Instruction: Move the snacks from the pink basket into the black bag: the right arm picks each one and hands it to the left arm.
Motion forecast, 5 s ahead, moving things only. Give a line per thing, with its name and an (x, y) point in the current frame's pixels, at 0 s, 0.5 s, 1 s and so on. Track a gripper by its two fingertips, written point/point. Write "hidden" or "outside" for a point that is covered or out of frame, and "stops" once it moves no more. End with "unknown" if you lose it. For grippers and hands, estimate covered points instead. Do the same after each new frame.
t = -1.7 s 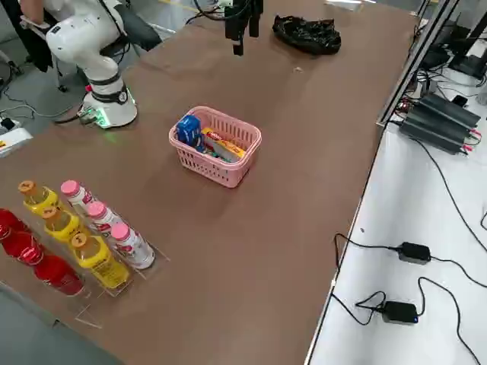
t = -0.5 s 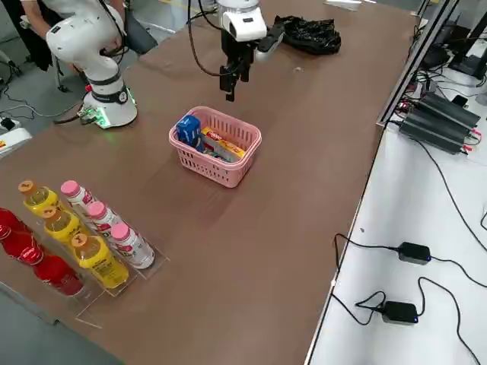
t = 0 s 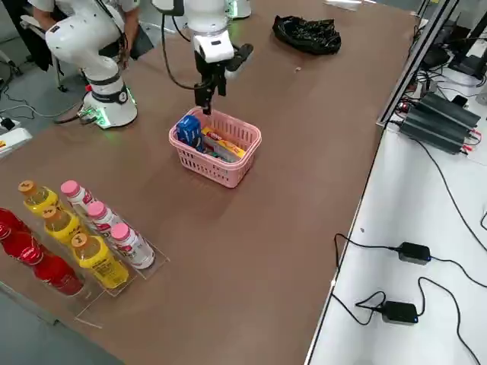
robot's right gripper: (208, 113)/(222, 96) (195, 130)/(210, 113) (187, 137)/(203, 120) (184, 138)/(200, 122) (182, 135)/(198, 119) (182, 134)/(198, 118) (185, 133)/(200, 116) (188, 132)/(202, 115) (188, 133)/(202, 116) (188, 134)/(201, 117) (187, 137)/(199, 120)

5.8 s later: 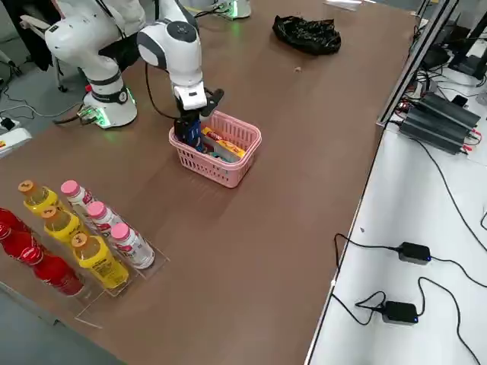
blue snack box: (190, 136) (190, 136) (190, 135) (190, 131) (190, 128) (201, 111) (212, 95) (221, 82) hidden (279, 31) (284, 26)
robot's right gripper: (186, 140)/(198, 123) (187, 139)/(197, 125) (189, 138)/(195, 129) (189, 137)/(195, 128) (191, 128)/(197, 120) (195, 111)/(201, 102) (200, 94)/(207, 84) (225, 74)/(231, 62) (253, 56)/(259, 43) (266, 44)/(272, 31) (276, 40)/(283, 28)

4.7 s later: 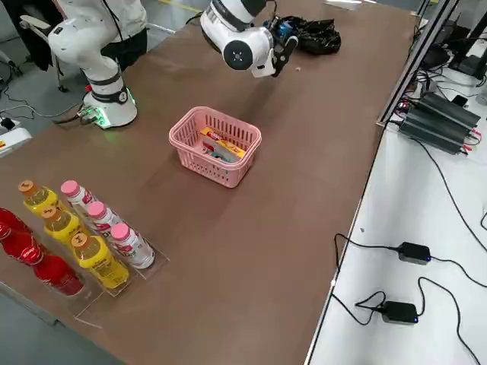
blue snack box: (279, 31) (288, 23) (297, 15) (299, 14) (299, 13) (299, 11) (298, 9) (298, 9) (298, 9) (299, 8) (303, 6)
robot's left gripper: outside outside (314, 5)/outside (316, 5)/outside (319, 5)/outside (322, 7)/outside (319, 7)/outside (311, 8)/outside (306, 8)/(296, 4) (309, 8)/(300, 3) (323, 5)/outside
robot's right gripper: (270, 40)/(277, 28) (281, 36)/(287, 25) (287, 28)/(293, 17) (289, 26)/(295, 15) (289, 24)/(294, 13) (286, 19)/(290, 8) (284, 19)/(289, 8) (284, 19)/(289, 7) (284, 20)/(288, 8) (281, 24)/(290, 1) (278, 36)/(286, 11)

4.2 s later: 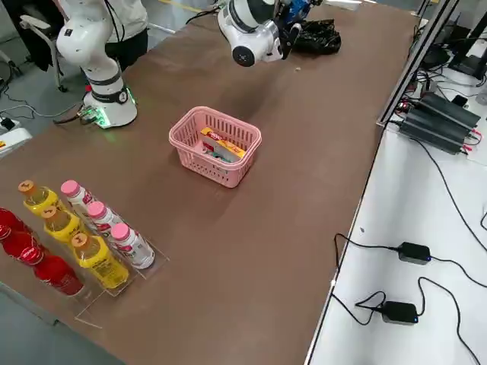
blue snack box: (298, 9) (301, 7) (304, 5) (309, 12) (315, 24) (315, 29) (314, 32) stops
robot's left gripper: (307, 8)/(297, 4) (314, 7)/(306, 2) (321, 5)/outside (323, 4)/(317, 0) (325, 19)/(319, 16) (322, 28)/(316, 24) (325, 30)/(316, 26) (340, 8)/(325, 1) outside outside outside
robot's right gripper: (282, 22)/(289, 4) (279, 26)/(289, 3) (274, 44)/(281, 17) (249, 60)/(256, 33) (222, 80)/(231, 57) (216, 93)/(230, 76) (213, 112)/(227, 96) (211, 123)/(226, 108) (207, 136)/(223, 121) (206, 146)/(222, 131) (206, 153)/(222, 139)

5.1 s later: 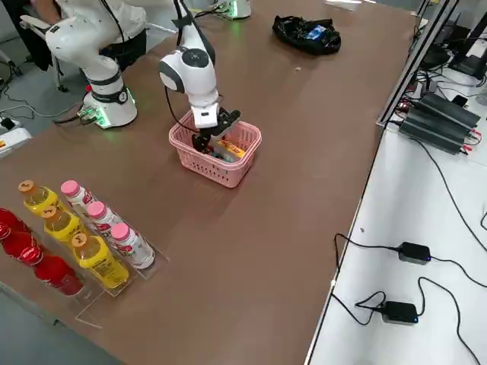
robot's right gripper: (206, 154)/(222, 139) (209, 153)/(225, 139) (214, 153)/(228, 138) (216, 155)/(229, 142) (218, 155)/(229, 143) (218, 155)/(229, 144) (219, 155)/(228, 146) (220, 155)/(227, 148) (222, 153)/(226, 149) (223, 152)/(226, 149) (222, 149)/(225, 146)

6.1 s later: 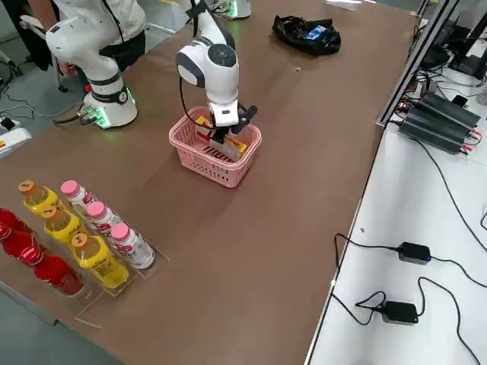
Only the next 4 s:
yellow and white snack box: (221, 139) (219, 134) (219, 127) (224, 113) (229, 100) (238, 85) (253, 68) (268, 50) (285, 30)
robot's right gripper: (221, 142)/(224, 138) (221, 136)/(224, 133) (219, 130)/(222, 126) (220, 123)/(222, 119) (224, 106)/(227, 101) (240, 86)/(241, 82) (254, 69)/(254, 65) (273, 49)/(272, 45) (288, 29)/(286, 26)

